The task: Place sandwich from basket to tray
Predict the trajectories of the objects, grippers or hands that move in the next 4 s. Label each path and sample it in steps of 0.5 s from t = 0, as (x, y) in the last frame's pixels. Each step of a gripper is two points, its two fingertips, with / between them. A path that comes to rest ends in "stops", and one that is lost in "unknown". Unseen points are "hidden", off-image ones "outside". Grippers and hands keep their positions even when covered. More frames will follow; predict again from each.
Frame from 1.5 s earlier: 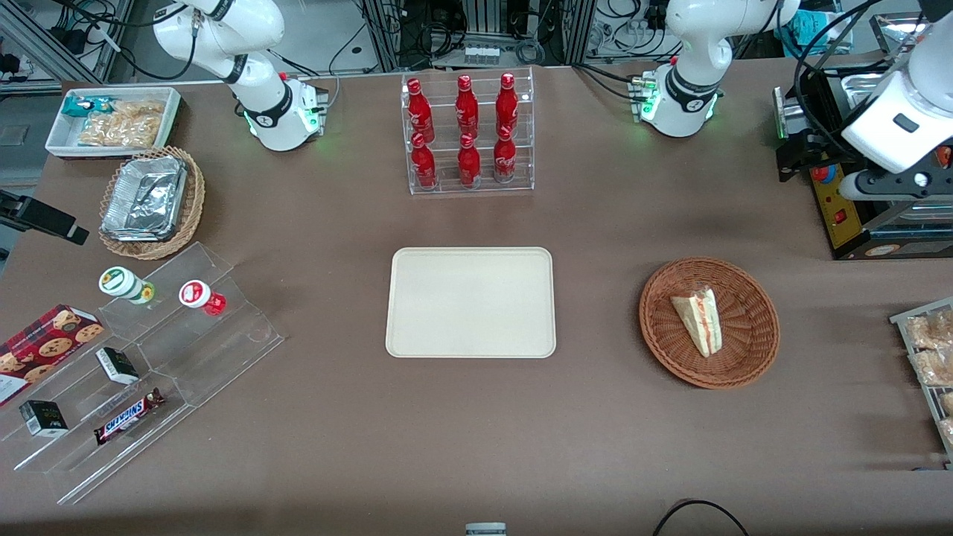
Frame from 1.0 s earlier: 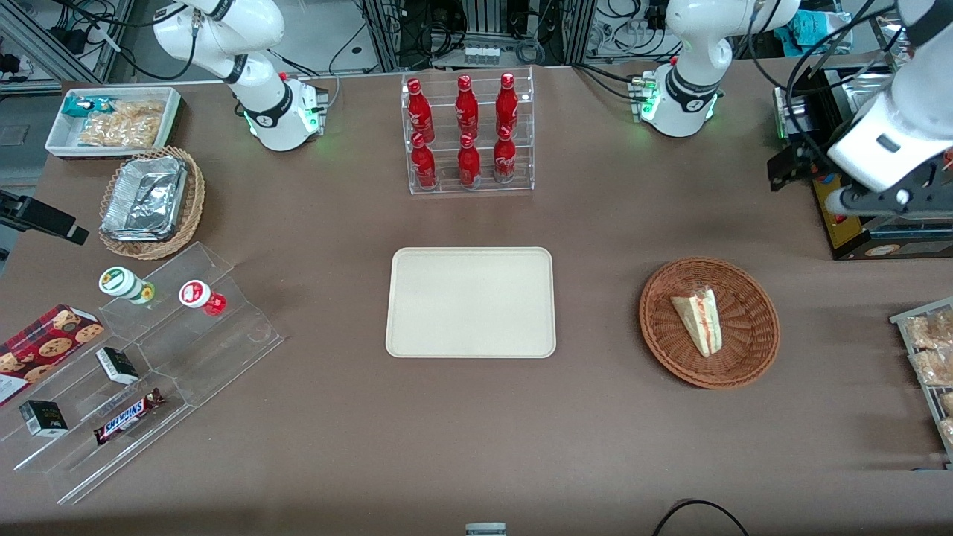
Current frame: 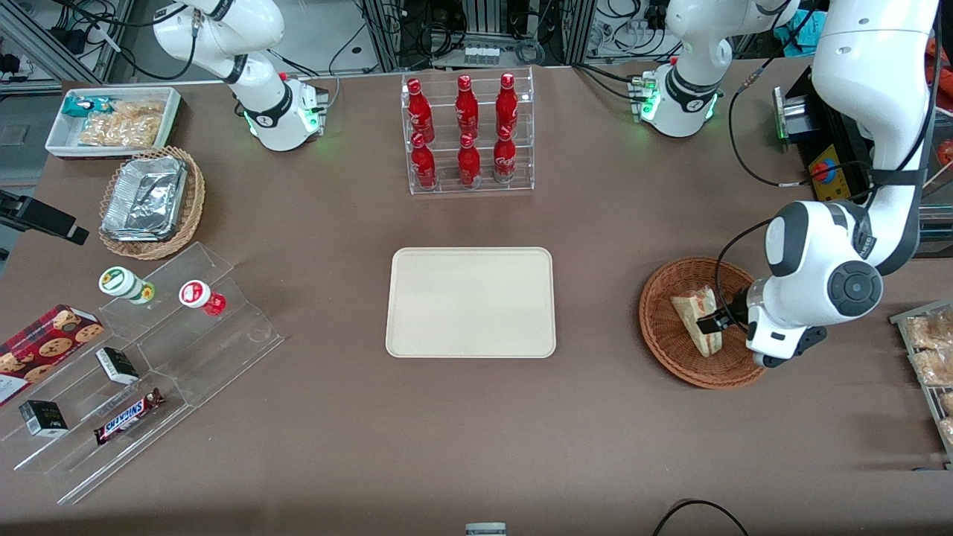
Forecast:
wrapped triangular sandwich: (698, 320) (695, 313) (692, 305) (689, 299) hidden hidden hidden hidden (479, 295)
robot gripper: (701, 328)/(712, 316) (693, 320)/(706, 309) (685, 312)/(701, 302) (662, 304)/(680, 296) (569, 301)/(588, 296) (476, 297)/(496, 296) (554, 257)/(566, 251) (645, 215)/(647, 203) (736, 172)/(729, 155)

